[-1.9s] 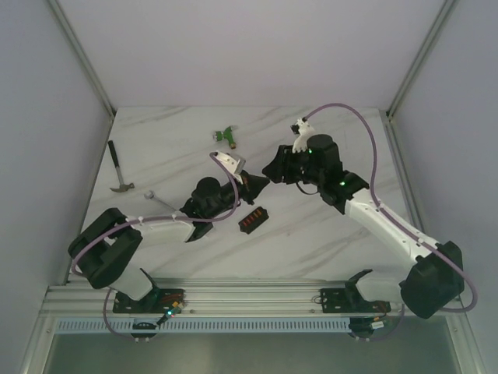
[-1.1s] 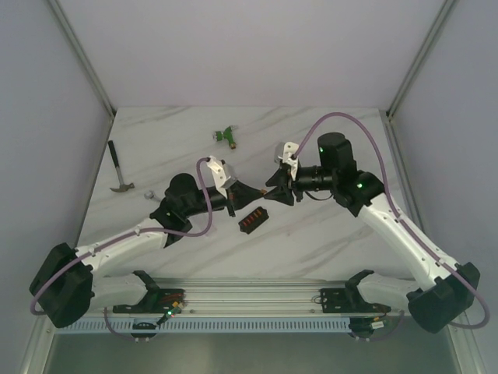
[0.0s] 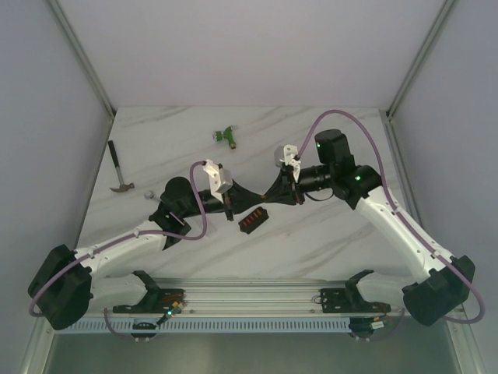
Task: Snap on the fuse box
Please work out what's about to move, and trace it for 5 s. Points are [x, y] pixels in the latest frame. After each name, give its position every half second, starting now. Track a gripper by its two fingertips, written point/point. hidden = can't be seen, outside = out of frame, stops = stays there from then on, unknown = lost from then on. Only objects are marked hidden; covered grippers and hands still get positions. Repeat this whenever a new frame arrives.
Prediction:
robot's left gripper: [265, 198]/[265, 198] [266, 199]/[266, 200] [236, 198]/[251, 214] [232, 212]/[249, 225] [236, 212]/[251, 226] [238, 215]/[252, 228] [243, 216]/[252, 225] stops
robot's right gripper: [264, 200]/[264, 196] [265, 200]/[264, 199] [267, 191]/[267, 191] [270, 191]/[271, 190] [267, 196]/[267, 196] [264, 202]/[264, 202] [264, 203]/[264, 203] [263, 207]/[264, 206] stops

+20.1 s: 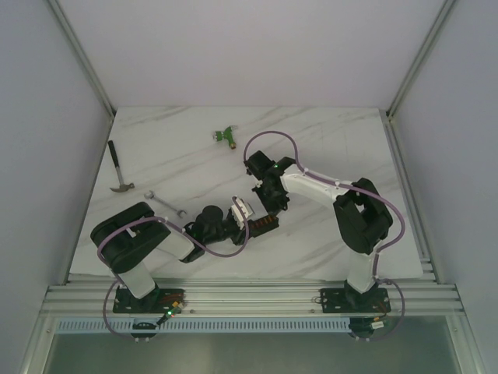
black fuse box: [263, 225] [263, 225] [265, 224] [265, 222] [265, 222] [265, 222] [265, 222] [265, 221] [264, 219] [263, 219] [255, 212]
small orange fuse: [272, 217] [272, 217] [274, 217] [273, 214] [273, 214] [273, 214] [273, 214] [273, 214] [273, 213] [272, 213] [259, 203]
robot's left gripper: [253, 222]/[258, 231] [253, 221]/[258, 231] [254, 220]/[259, 230] [254, 219]/[260, 228] [254, 219]/[260, 228] [254, 219]/[260, 228] [254, 219]/[260, 228] [252, 216]/[260, 228] [238, 200]/[255, 216] [196, 206]/[221, 202] [187, 224]/[211, 216]
robot's right gripper: [274, 217]/[274, 217] [273, 218]/[273, 218] [274, 215]/[275, 214] [279, 211]/[283, 210] [275, 213]/[278, 211] [276, 214]/[276, 214] [276, 215]/[276, 215] [274, 214]/[276, 213] [275, 208]/[289, 203] [282, 226]/[296, 221] [267, 209]/[280, 203]

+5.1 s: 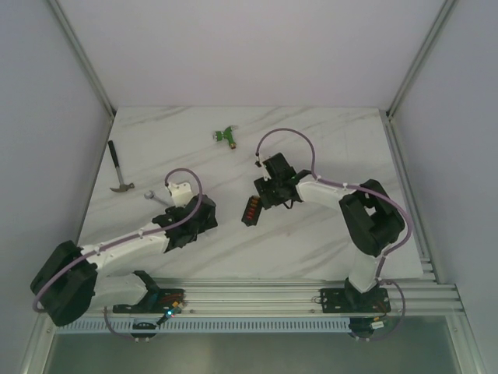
clear plastic fuse box cover: [205, 226] [209, 225] [220, 221] [248, 207] [249, 209] stops
robot's left gripper: [188, 224]/[210, 217] [197, 222]/[209, 218] [215, 213]/[227, 212] [244, 198]/[255, 202] [247, 199]/[257, 203] [248, 201]/[259, 205] [244, 203]/[260, 207] [238, 196]/[248, 197] [246, 198]/[252, 198] stops
robot's right gripper: [264, 205]/[277, 199] [275, 199]/[293, 193] [282, 200]/[305, 196] [287, 198]/[311, 197] [287, 196]/[311, 195] [286, 197]/[310, 197] [281, 200]/[304, 198] [263, 192]/[275, 191] [259, 200]/[264, 200] [258, 197]/[265, 198] [255, 195]/[260, 195]

